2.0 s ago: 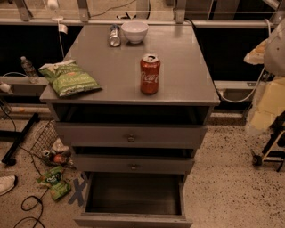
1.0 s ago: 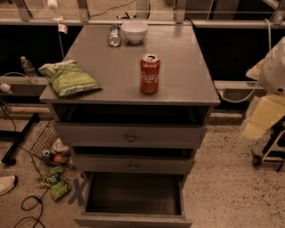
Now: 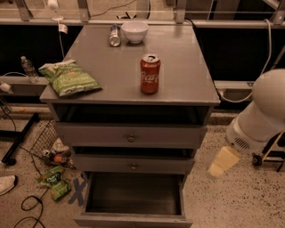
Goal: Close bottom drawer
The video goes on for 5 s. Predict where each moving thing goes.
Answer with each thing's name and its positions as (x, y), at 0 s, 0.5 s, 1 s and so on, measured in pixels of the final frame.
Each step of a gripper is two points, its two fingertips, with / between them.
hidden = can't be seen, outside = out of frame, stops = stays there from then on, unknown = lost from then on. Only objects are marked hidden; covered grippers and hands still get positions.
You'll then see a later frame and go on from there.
robot gripper: (223, 138)/(211, 176) (210, 155)/(200, 189) (208, 163)/(197, 196) (193, 188)/(184, 217) (183, 203)/(174, 226) (179, 212)/(169, 226) (177, 216)/(168, 226) (172, 216)/(162, 226) (170, 216)/(161, 226) (169, 218)/(160, 226) (170, 221)/(162, 226)

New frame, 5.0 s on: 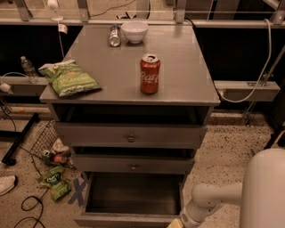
grey wooden drawer: (134, 199) (134, 199) (134, 199) (134, 199) (134, 199) (134, 199) (134, 199) (134, 199) (134, 199) (134, 194) (134, 189)
robot gripper: (170, 221)/(162, 226) (169, 225)/(162, 226) (167, 226)/(159, 226) (164, 226)/(157, 226) (163, 226)/(159, 226) (162, 226)/(160, 226) (161, 226)/(160, 226) (160, 226)/(160, 226) (161, 226)/(160, 226) (161, 222)/(161, 224) (160, 216)/(161, 219)

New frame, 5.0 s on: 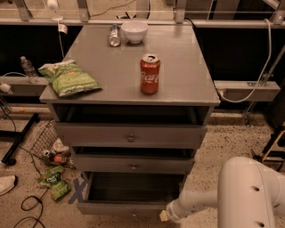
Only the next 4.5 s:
grey wooden drawer: (134, 189) (134, 186) (134, 185) (135, 180) (135, 175) (135, 172) (135, 171) stops
robot gripper: (160, 216)/(161, 219) (159, 211)/(160, 215) (158, 209)/(159, 213) (157, 203)/(158, 207) (156, 196)/(157, 200) (155, 192)/(156, 195) (155, 190)/(157, 193) stops

